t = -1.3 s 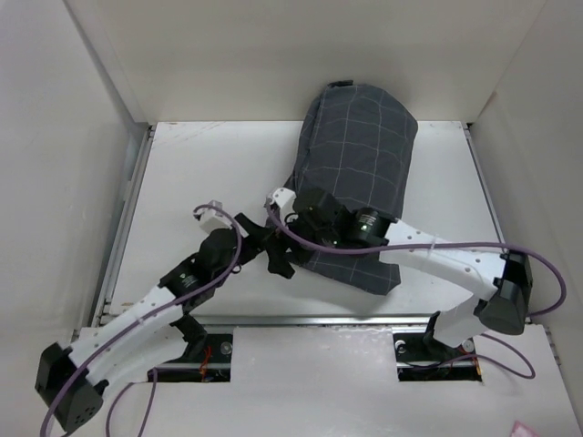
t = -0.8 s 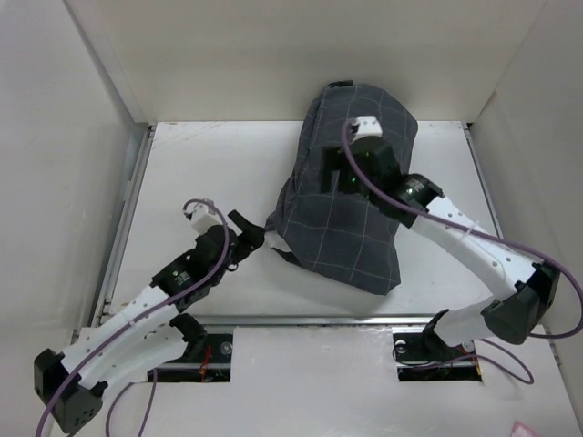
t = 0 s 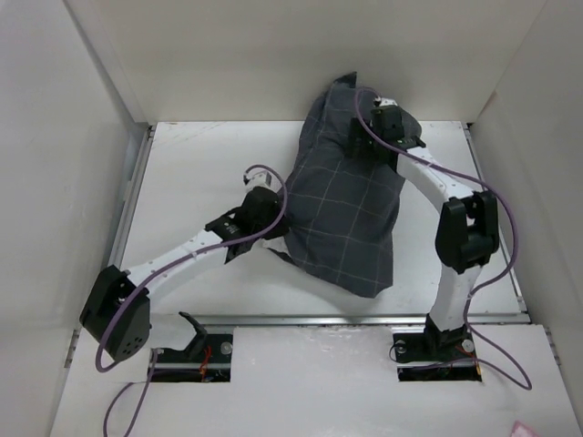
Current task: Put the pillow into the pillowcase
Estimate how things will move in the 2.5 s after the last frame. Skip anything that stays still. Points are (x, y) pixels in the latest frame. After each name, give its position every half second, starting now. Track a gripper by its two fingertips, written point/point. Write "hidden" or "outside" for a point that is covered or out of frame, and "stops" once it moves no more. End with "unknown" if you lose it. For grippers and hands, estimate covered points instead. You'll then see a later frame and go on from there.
pillow in dark grey checked pillowcase: (346, 190) (316, 197) (309, 198) (312, 195) (321, 185) (330, 174)
robot's left gripper: (287, 224)/(289, 223) (210, 155)/(235, 142) (184, 170)/(213, 152) (228, 196)/(257, 185) (239, 173)/(268, 164) (244, 153)/(273, 146)
robot's right gripper: (348, 151)/(375, 154) (331, 189)/(359, 190) (396, 159)/(426, 175) (427, 183)/(453, 203) (439, 153)/(439, 153) (426, 138)/(449, 150)

